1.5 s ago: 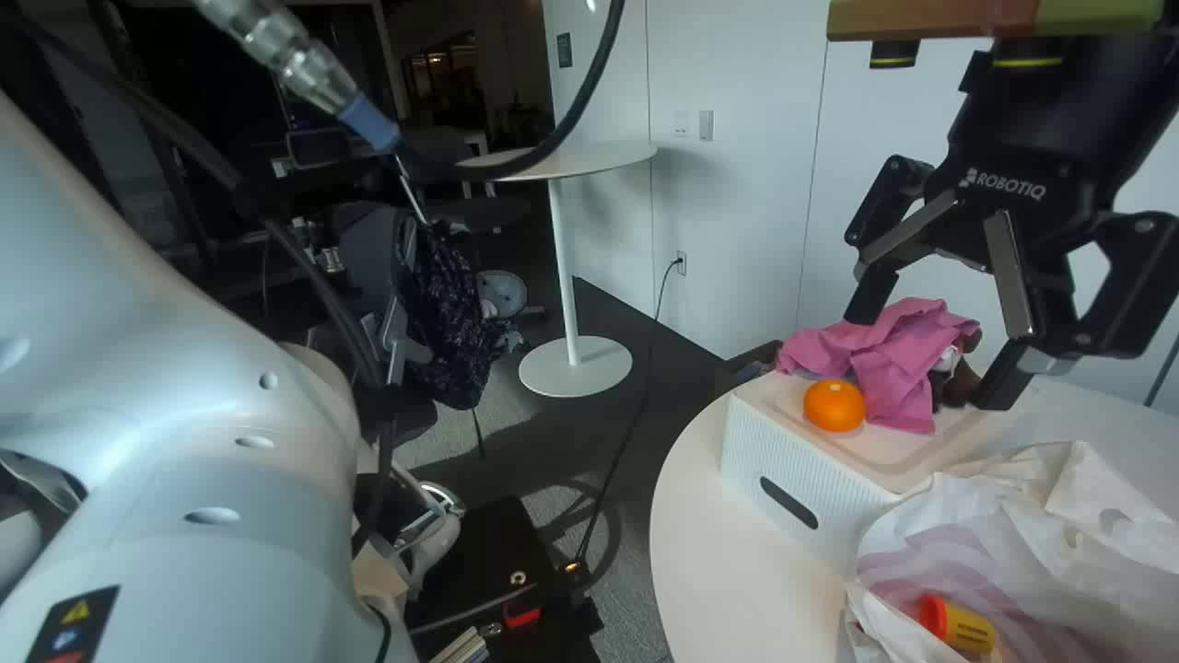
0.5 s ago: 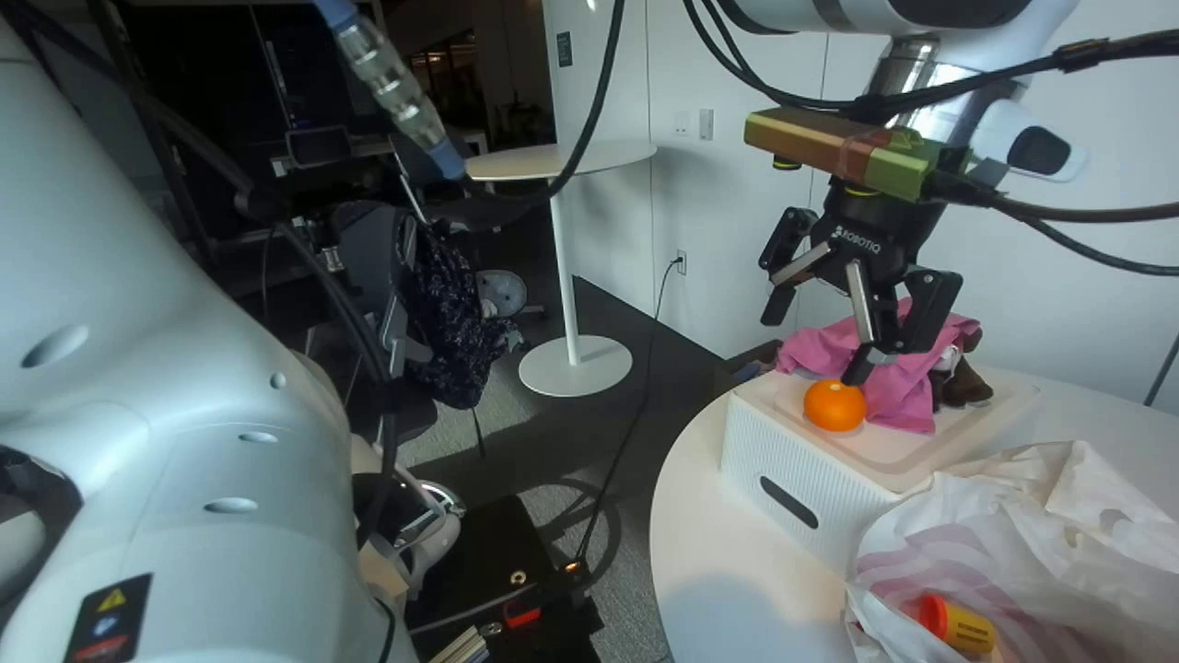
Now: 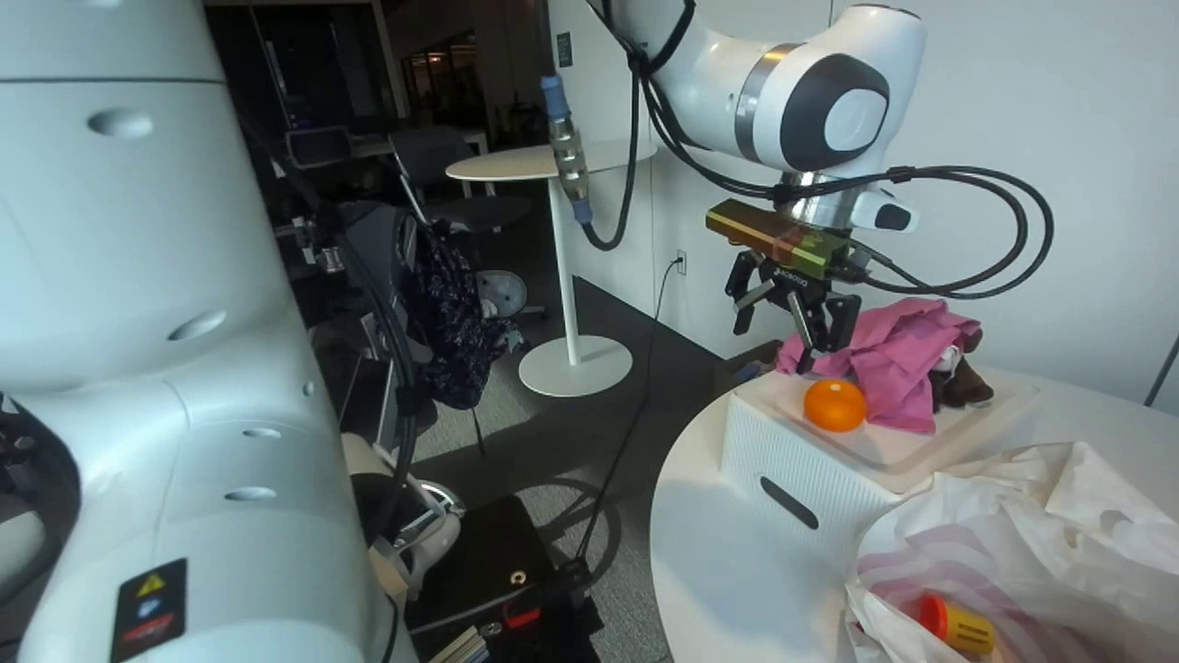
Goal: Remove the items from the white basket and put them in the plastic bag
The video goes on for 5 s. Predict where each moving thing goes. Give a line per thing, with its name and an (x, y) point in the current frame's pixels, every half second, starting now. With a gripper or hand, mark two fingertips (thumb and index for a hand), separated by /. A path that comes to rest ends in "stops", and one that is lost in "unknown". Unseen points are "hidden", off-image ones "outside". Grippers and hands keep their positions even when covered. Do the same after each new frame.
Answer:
orange fruit: (834, 405) (834, 405) (834, 405) (843, 408) (863, 411) (968, 448) (1010, 513) (1004, 585) (998, 657) hidden hidden
gripper: (803, 371)/(743, 336) (815, 386)/(756, 360) (841, 389)/(776, 374) (873, 406)/(805, 397) (891, 415)/(831, 408) (1013, 437)/(931, 419) (1066, 575)/(971, 530) outside/(934, 607) (1027, 576)/(934, 516) (890, 358)/(822, 325) (844, 315)/(785, 303)

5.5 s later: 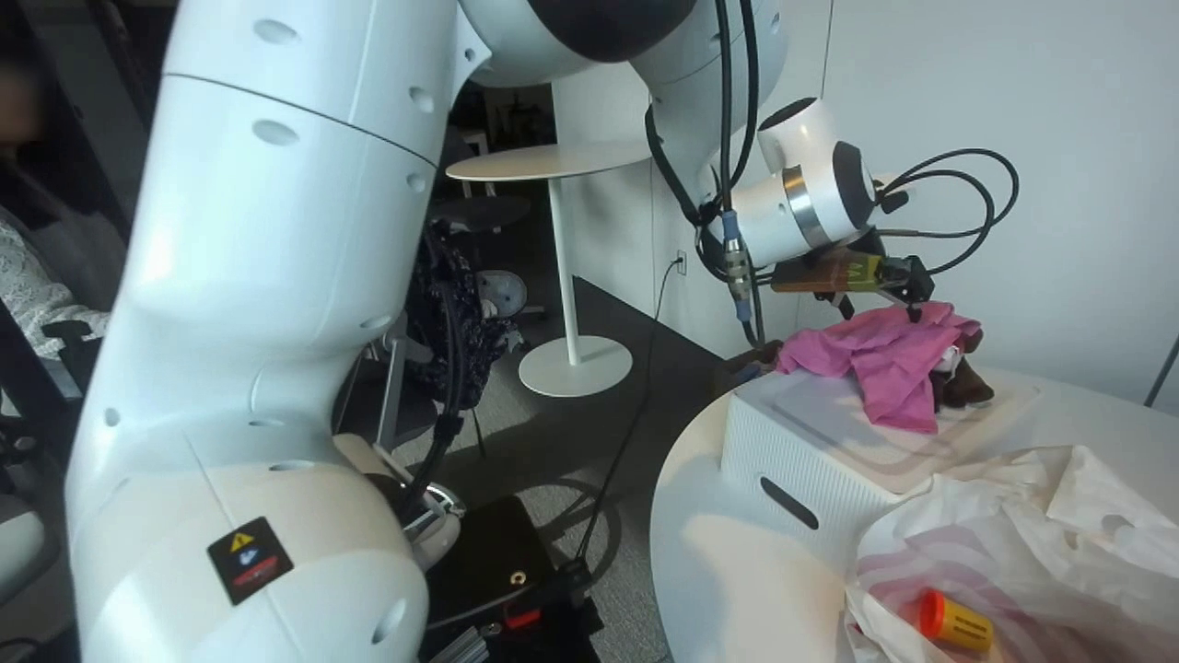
pink cloth: (884, 361) (895, 367) (905, 373) (932, 371) (975, 348) (1002, 356) (958, 446) (900, 547) (975, 590) (1020, 597) (985, 620)
gripper: (913, 316)/(851, 315) (919, 363)/(860, 363) (920, 362)/(891, 362) (934, 373)/(922, 372) (986, 315)/(970, 313) (1052, 308)/(1031, 306) (991, 423)/(970, 417) (908, 538)/(892, 530) (998, 586)/(979, 579) (1050, 570)/(1031, 563) (1012, 647)/(996, 639)

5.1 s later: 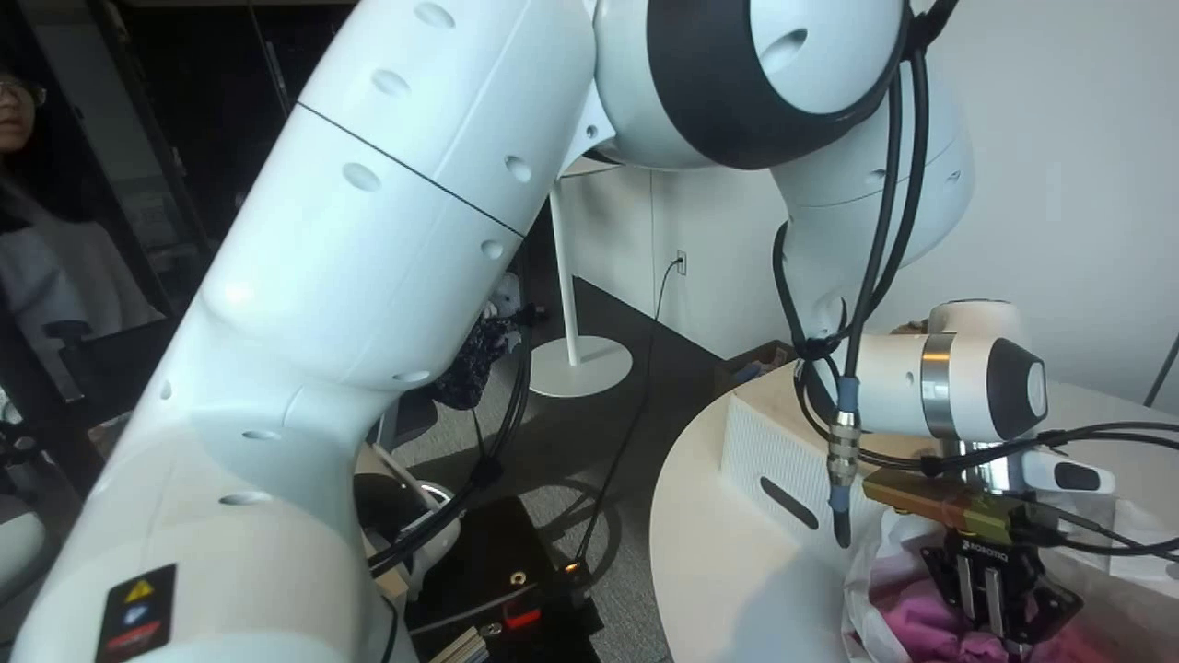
brown plush toy: (941, 378) (941, 378) (941, 378) (941, 378) (941, 378) (952, 379) (983, 373) (1053, 322) (1064, 313) (925, 393) (896, 529)
human hand: outside (22, 250)/(55, 260) (61, 245)/(74, 260) outside outside outside (96, 250)/(103, 271) outside outside outside outside
gripper: outside/(991, 661) (1059, 645)/(981, 619) (981, 414)/(885, 407) (906, 333)/(837, 323) (923, 364)/(862, 344) (937, 384)/(881, 369) (979, 377)/(954, 374) (1051, 303)/(1038, 302) (1073, 285)/(1056, 283) (927, 368)/(914, 362) (862, 538)/(852, 528)

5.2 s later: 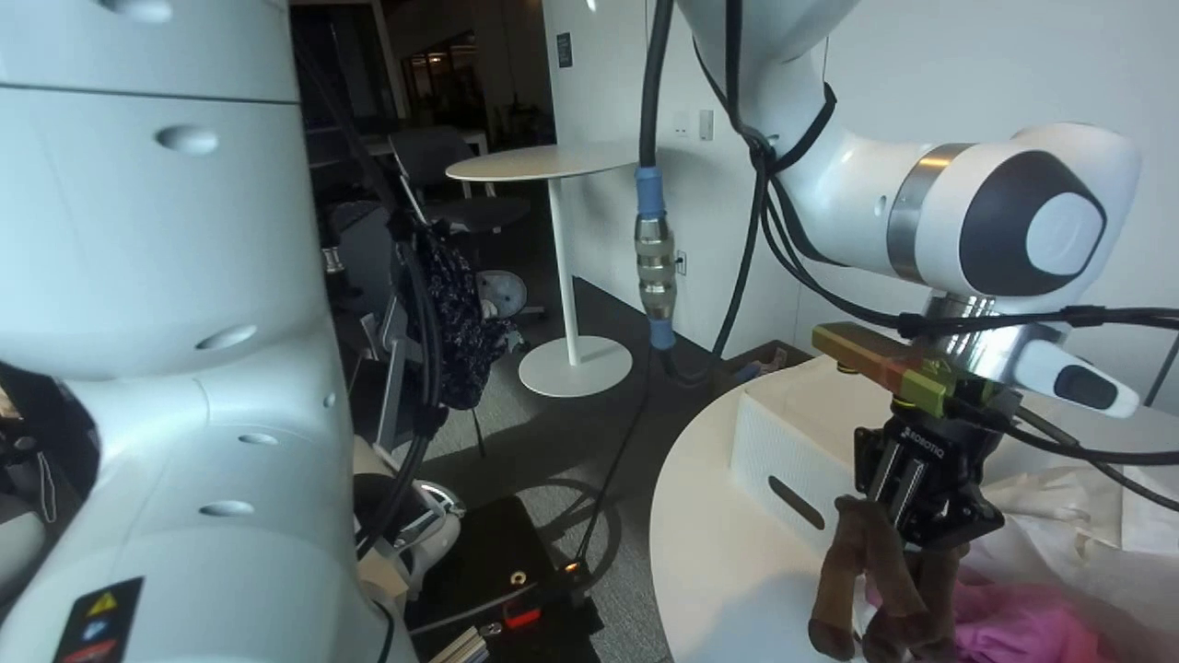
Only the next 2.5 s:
brown plush toy: (888, 586) (976, 606) (1030, 586) (1021, 603) (1011, 620) (1004, 634)
gripper: (884, 565)/(875, 555) (971, 596)/(959, 586) (1020, 556)/(1008, 549) (1039, 657)/(1025, 647) outside outside/(993, 640)

